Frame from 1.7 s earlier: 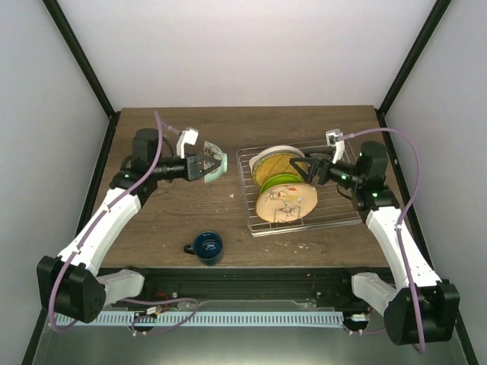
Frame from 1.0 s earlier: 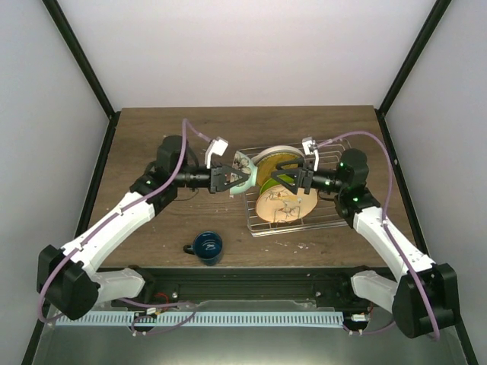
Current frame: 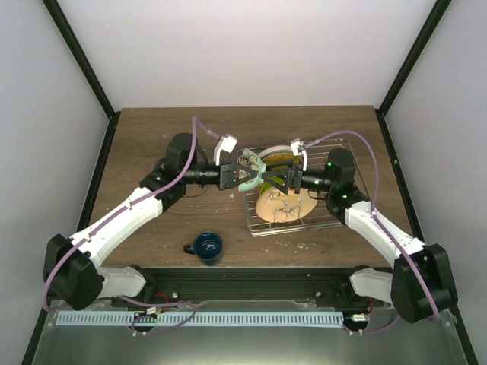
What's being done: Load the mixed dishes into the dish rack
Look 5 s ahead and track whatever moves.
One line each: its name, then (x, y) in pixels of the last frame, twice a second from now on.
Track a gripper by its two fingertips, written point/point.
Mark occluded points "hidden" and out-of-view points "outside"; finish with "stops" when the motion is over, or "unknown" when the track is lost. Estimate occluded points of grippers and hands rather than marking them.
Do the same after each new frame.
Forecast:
mint green floral bowl: (251, 170) (252, 168) (253, 166) (254, 165) (255, 165) (254, 166) (253, 167) (257, 166) (271, 154) (294, 144) (322, 150)
robot's left gripper: (256, 173)/(256, 174) (257, 172)/(258, 172) (258, 169)/(258, 170) (259, 167)/(260, 168) (259, 168)/(260, 168) (260, 169)/(262, 169) (259, 169)/(262, 170) (249, 167)/(253, 169) (244, 168)/(248, 170) stops
robot's right gripper: (262, 177)/(266, 170) (260, 177)/(263, 169) (261, 173)/(264, 168) (262, 172)/(265, 167) (262, 172)/(266, 167) (261, 173)/(266, 169) (261, 171)/(267, 168) (264, 169)/(272, 166) (271, 156)/(281, 154) (296, 149)/(311, 149) (329, 152)/(346, 157)

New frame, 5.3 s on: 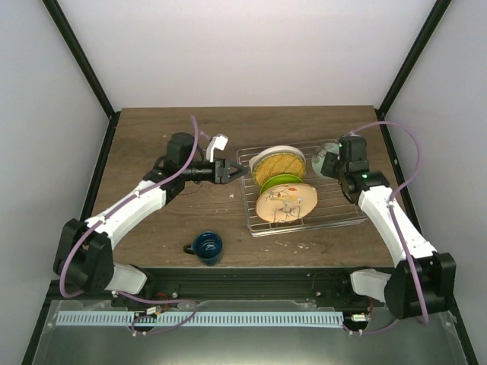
mint green floral bowl: (328, 160) (322, 169) stops
dark blue mug: (207, 249) (207, 249) (207, 249) (207, 249) (207, 249) (207, 249) (207, 249) (207, 249) (206, 251) (208, 238) (221, 196)
robot's left gripper: (243, 170)/(247, 171) (242, 171)/(247, 172) (242, 172)/(247, 173) (242, 172)/(247, 173) (227, 178)/(234, 179) (218, 221)/(228, 223) (213, 246)/(224, 250) (209, 256)/(220, 261) (217, 263)/(219, 264) (224, 249)/(225, 250) (227, 190)/(228, 190)
robot's right gripper: (327, 160)/(343, 164) (322, 168)/(337, 172) (319, 166)/(333, 169) (316, 161)/(338, 165) (321, 154)/(346, 159) (323, 160)/(349, 165) (324, 161)/(351, 166) (324, 160)/(351, 166) (324, 160)/(351, 166) (322, 160)/(350, 166) (300, 162)/(323, 161)

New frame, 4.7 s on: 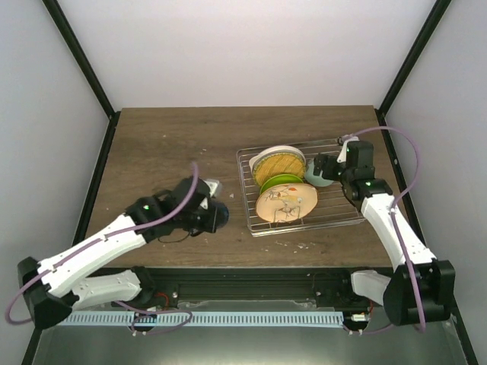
dark blue mug: (213, 217) (228, 178) (244, 151) (253, 153) (254, 155) (258, 151) (259, 149) (261, 147) (283, 147) (322, 148) (332, 161)
robot's left gripper: (222, 218)/(224, 218) (235, 172)/(236, 172) (247, 147)/(248, 147) (255, 151)/(255, 151) (256, 153)/(256, 153) (260, 149)/(260, 149) (261, 148)/(261, 149) (259, 155)/(261, 157) (236, 160)/(248, 160) (223, 165)/(241, 166) (223, 166)/(241, 167)
robot's right gripper: (315, 159)/(341, 164) (291, 170)/(308, 164) (279, 184)/(285, 174) (263, 180)/(267, 170) (260, 173)/(263, 166) (259, 170)/(260, 166) (261, 166)/(261, 164) (263, 165)/(264, 164) (276, 154)/(278, 153) (326, 155)/(329, 155) (337, 181)/(340, 182)

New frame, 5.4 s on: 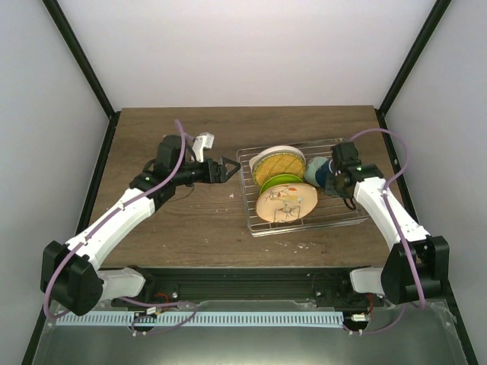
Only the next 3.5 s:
dark blue mug: (331, 176) (336, 184) (337, 191) stops
robot's left gripper: (222, 166)/(240, 167) (223, 166)/(241, 167) (227, 168)/(244, 170) (227, 168)/(244, 171) (227, 168)/(244, 171) (227, 168)/(244, 171) (220, 170)/(239, 172) (183, 155)/(204, 150)
robot's right gripper: (337, 189)/(340, 190) (338, 191)/(341, 192) (342, 202)/(345, 203) (335, 203)/(340, 204) (330, 201)/(343, 203) (323, 195)/(348, 200) (326, 173)/(358, 178) (358, 143)/(388, 155)

